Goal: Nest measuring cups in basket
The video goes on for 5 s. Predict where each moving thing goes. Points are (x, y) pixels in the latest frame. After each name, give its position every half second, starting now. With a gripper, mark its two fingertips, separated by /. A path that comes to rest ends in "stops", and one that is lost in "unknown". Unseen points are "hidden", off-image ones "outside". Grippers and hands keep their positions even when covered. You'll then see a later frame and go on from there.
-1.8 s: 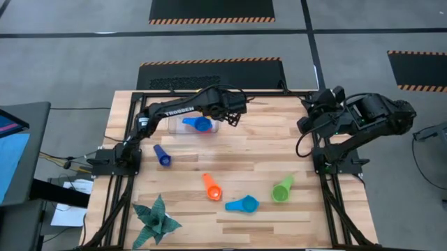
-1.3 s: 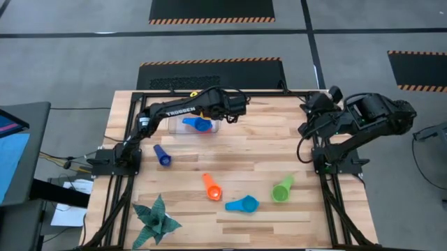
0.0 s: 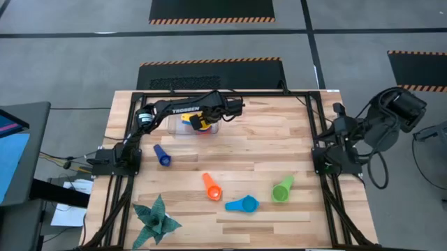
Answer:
yellow measuring cup: (198, 121) (198, 122) (198, 124) (202, 125) (209, 126) (213, 126) (212, 126) (211, 126) (209, 126) (206, 126) (204, 126)
red measuring cup: (200, 125) (200, 125) (200, 125) (204, 126) (210, 128) (214, 129) (214, 129) (213, 128) (210, 129) (208, 129) (206, 129)
clear plastic basket: (193, 120) (193, 120) (194, 120) (200, 122) (209, 124) (213, 125) (212, 125) (211, 125) (209, 125) (206, 125) (205, 125)
robot's left gripper: (210, 118)/(210, 118) (208, 118)/(210, 117) (206, 120)/(209, 119) (229, 126)/(231, 127) (232, 128)/(233, 129) (252, 122)/(252, 122) (252, 122)/(252, 122) (241, 117)/(241, 117) (241, 116)/(241, 116) (233, 150)/(233, 150) (203, 185)/(203, 185)
robot's right gripper: (315, 141)/(315, 140) (316, 142)/(316, 141) (317, 143)/(316, 142) (319, 139)/(318, 138) (307, 152)/(308, 151) (301, 151)/(301, 150) (302, 147)/(303, 145) (302, 146)/(303, 145) (302, 147)/(303, 146) (301, 158)/(301, 157) (289, 176)/(290, 174)

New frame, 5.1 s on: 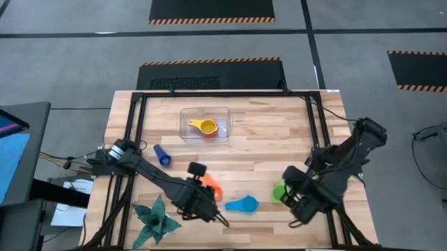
green measuring cup: (282, 190) (282, 190) (279, 188) (275, 188) (267, 190) stops
robot's left gripper: (196, 184)/(196, 184) (194, 177)/(194, 177) (195, 177)/(195, 177) (197, 177)/(197, 177) (199, 178)/(199, 178) (227, 183)/(227, 183) (263, 184)/(263, 184) (275, 184)/(274, 189) (272, 179)/(272, 186) stops
robot's right gripper: (289, 176)/(290, 175) (295, 184)/(295, 184) (297, 187)/(297, 187) (277, 179)/(277, 179) (281, 179)/(281, 179) (280, 179)/(280, 178) (293, 178)/(293, 177) (297, 174)/(297, 173) stops

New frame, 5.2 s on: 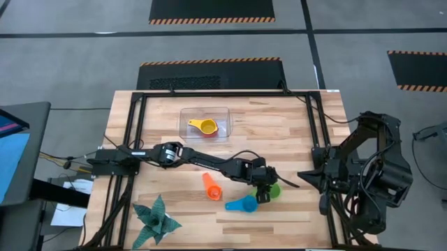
green measuring cup: (267, 190) (261, 188) (252, 179) (207, 145) (197, 131) (201, 125) stops
robot's left gripper: (270, 181)/(271, 187) (266, 177)/(267, 183) (260, 172)/(260, 173) (220, 141)/(220, 141) (208, 125)/(208, 126) (211, 116)/(210, 116) (213, 119)/(212, 119) (212, 120)/(212, 120) (213, 118)/(212, 121) (213, 117)/(212, 121) (220, 158)/(219, 163)
robot's right gripper: (298, 175)/(298, 174) (300, 178)/(300, 177) (303, 182)/(303, 181) (299, 176)/(299, 175) (290, 162)/(291, 161) (281, 143)/(282, 142) (281, 143)/(282, 142) (281, 143)/(281, 142) (281, 143)/(281, 143) (281, 144)/(282, 143) (276, 145)/(276, 144)

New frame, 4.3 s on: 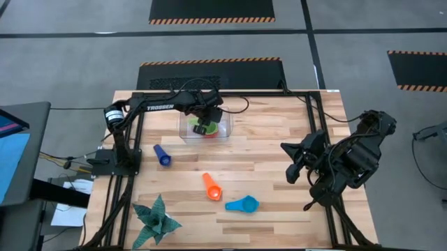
light blue measuring cup: (244, 204) (244, 204) (244, 204) (244, 204) (244, 204) (243, 205) (245, 205) (246, 198) (221, 160) (196, 123) (203, 126)
robot's left gripper: (212, 116)/(211, 120) (215, 144)/(214, 148) (242, 168)/(241, 173) (246, 193)/(247, 197) (248, 194)/(249, 198) (247, 196)/(249, 201) (245, 200)/(246, 204) (261, 196)/(261, 197) (204, 131)/(204, 132) (204, 119)/(204, 119) (210, 122)/(210, 122)
robot's right gripper: (280, 145)/(281, 144) (277, 140)/(278, 139) (279, 154)/(279, 153) (286, 172)/(287, 171) (292, 181)/(293, 180) (293, 182)/(294, 181) (293, 182)/(294, 181) (293, 182)/(294, 181) (287, 172)/(287, 171) (278, 152)/(278, 151) (275, 145)/(276, 144)

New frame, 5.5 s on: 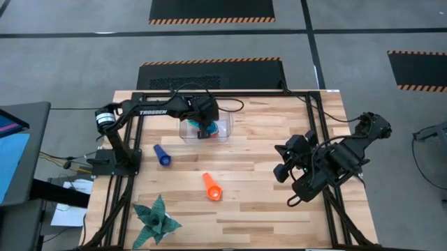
robot's left gripper: (211, 120)/(211, 121) (211, 121)/(211, 122) (208, 121)/(208, 123) (214, 132)/(214, 135) (214, 179)/(214, 182) (175, 176)/(174, 179) (160, 142)/(160, 146) (158, 137)/(159, 140) (171, 144)/(172, 146) (179, 150)/(179, 151) (190, 161)/(190, 163)
robot's right gripper: (274, 146)/(275, 145) (274, 149)/(275, 148) (274, 149)/(275, 148) (274, 148)/(275, 148) (276, 155)/(277, 154) (259, 155)/(260, 154) (204, 148)/(205, 147) (193, 144)/(193, 143) (202, 157)/(202, 156) (211, 170)/(211, 170) (210, 186)/(212, 183)

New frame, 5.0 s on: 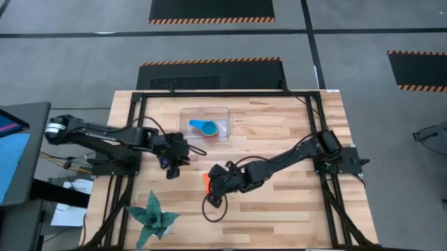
orange measuring cup: (212, 188) (212, 188) (212, 188) (212, 189) (211, 189) (213, 183) (217, 173) (219, 155) (213, 133) (206, 121) (202, 123)
robot's left gripper: (190, 161)/(190, 163) (191, 161)/(191, 165) (189, 161)/(189, 165) (189, 161)/(189, 165) (189, 161)/(189, 165) (189, 161)/(189, 165) (190, 155)/(190, 159) (191, 149)/(191, 153) stops
robot's right gripper: (210, 186)/(212, 183) (214, 188)/(218, 183) (215, 189)/(218, 184) (216, 191)/(219, 186) (217, 193)/(220, 188) (214, 191)/(215, 190) (220, 179)/(220, 178) (225, 160)/(225, 159) (218, 132)/(218, 132) (211, 120)/(211, 119) (206, 122)/(206, 122)

